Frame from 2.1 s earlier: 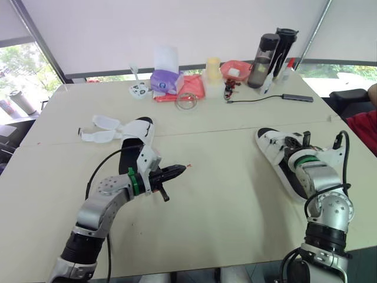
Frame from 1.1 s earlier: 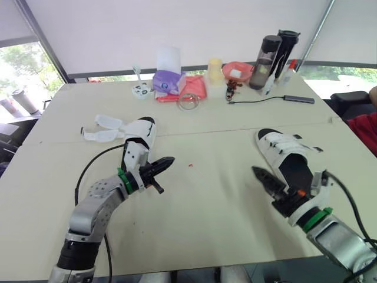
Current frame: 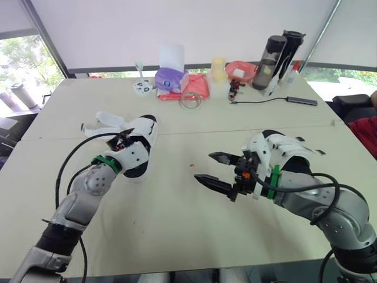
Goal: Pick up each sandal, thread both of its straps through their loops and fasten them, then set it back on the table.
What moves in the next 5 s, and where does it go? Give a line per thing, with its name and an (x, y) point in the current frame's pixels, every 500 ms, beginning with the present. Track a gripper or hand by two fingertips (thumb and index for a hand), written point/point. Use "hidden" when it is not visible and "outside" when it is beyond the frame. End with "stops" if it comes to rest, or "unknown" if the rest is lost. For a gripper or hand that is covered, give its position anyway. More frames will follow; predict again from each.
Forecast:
white and black sandal: (139, 146) (139, 146) (140, 146) (148, 154) (170, 170) (174, 176) stops
left gripper: (134, 128)/(128, 139) (139, 122)/(136, 135) (143, 123)/(141, 131) (158, 136)/(155, 140) (185, 161)/(182, 163) (186, 176)/(184, 176) (190, 173)/(187, 173) (195, 171)/(191, 171) (192, 162)/(184, 170) (170, 152)/(165, 170) (160, 145)/(146, 134)
right gripper: (194, 176)/(209, 155) (193, 172)/(209, 153) (193, 169)/(209, 151) (204, 169)/(221, 153) (223, 172)/(240, 158) (223, 174)/(240, 160) (224, 174)/(241, 161) (222, 174)/(240, 161) (220, 177)/(237, 163) (219, 178)/(235, 162) (222, 175)/(227, 173)

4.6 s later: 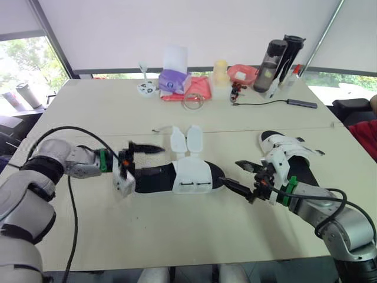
white and black sandal: (291, 165) (285, 163) stops
left gripper: (165, 150)/(161, 170) (158, 143)/(142, 125) (158, 139)/(141, 132) (161, 140)/(144, 138) (167, 121)/(164, 127) (162, 117)/(159, 123) (160, 121)/(155, 131) (168, 123)/(163, 135) (169, 126)/(167, 129) (186, 134)/(183, 136) (191, 165)/(188, 168)
right gripper: (219, 178)/(235, 162) (223, 174)/(225, 175) (214, 172)/(217, 175) (210, 173)/(213, 176) (207, 177)/(209, 180) stops

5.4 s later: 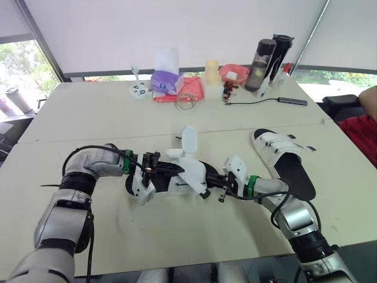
left gripper: (184, 170)/(178, 174) (172, 162)/(169, 171) (159, 154)/(160, 167) (169, 175)/(163, 168) (170, 192)/(162, 184) (173, 195)/(167, 190) (178, 195)/(174, 194) (180, 180)/(178, 182) (178, 156)/(175, 158) (174, 152)/(172, 154) (174, 154)/(172, 156)
hand on the left: outside outside (346, 97)/(338, 94) (333, 110)/(324, 114) (328, 114)/(321, 116) outside outside outside (346, 103)/(338, 103) (351, 116)/(345, 118) (354, 119)/(349, 123)
hand on the right: outside outside outside (365, 104)/(346, 113) (366, 108)/(350, 119) (370, 111)/(355, 120) (373, 114)/(361, 119) (376, 119)/(366, 123) (376, 123)/(368, 130) outside (376, 123)/(368, 127)

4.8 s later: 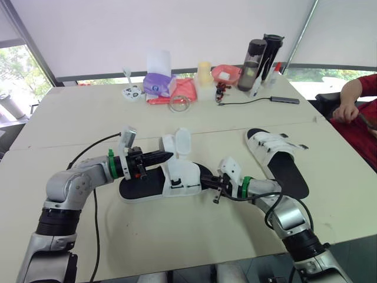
left gripper: (173, 154)/(171, 155) (174, 154)/(172, 156) (176, 157)/(169, 154) (177, 159)/(170, 155) (177, 159)/(173, 159) (177, 161)/(174, 162) (178, 165)/(175, 165) (177, 172)/(174, 171) (175, 178)/(170, 171) (173, 194)/(165, 176) (172, 210)/(165, 196)
hand on the right: (376, 123)/(368, 128) (376, 123)/(368, 127) (376, 123)/(368, 127) (376, 123)/(368, 127) (376, 123)/(368, 127) (376, 123)/(368, 127) (376, 123)/(368, 126) (376, 120)/(368, 122) (376, 116)/(369, 117) stops

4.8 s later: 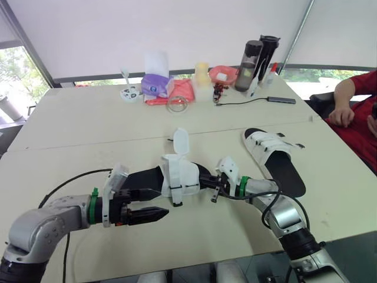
left gripper: (169, 211)/(161, 193) (176, 209)/(171, 200) (182, 209)/(179, 207) (176, 218)/(174, 216) (174, 236)/(171, 235) (180, 229)/(177, 228) (184, 170)/(180, 169) (173, 130)/(167, 140) (181, 153)/(170, 147) (190, 162)/(180, 148) (191, 171)/(182, 158)
hand on the left: (350, 122)/(345, 126) (357, 115)/(352, 118) (363, 109)/(356, 111) (358, 110)/(350, 111) (310, 100)/(303, 101) (310, 98)/(306, 102) (312, 99)/(307, 103) (312, 101)/(307, 105) (311, 100)/(306, 104) stops
hand on the right: (376, 115)/(369, 117) (376, 115)/(369, 117) (376, 115)/(369, 117) (376, 119)/(368, 116) (376, 119)/(367, 117) (375, 119)/(367, 117) (374, 120)/(366, 117) (374, 121)/(366, 119) (372, 120)/(363, 117) stops

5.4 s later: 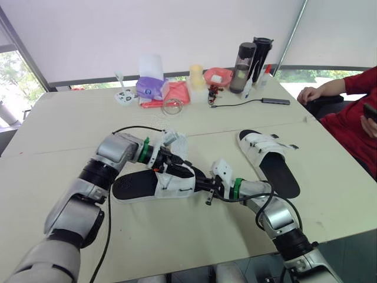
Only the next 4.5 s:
left gripper: (194, 175)/(184, 163) (194, 167)/(191, 164) (188, 149)/(186, 148) (173, 133)/(171, 134) (169, 137)/(167, 139) (167, 145)/(165, 147) (166, 153)/(164, 155) (171, 151)/(167, 154) (154, 132)/(147, 137) (165, 128)/(156, 140)

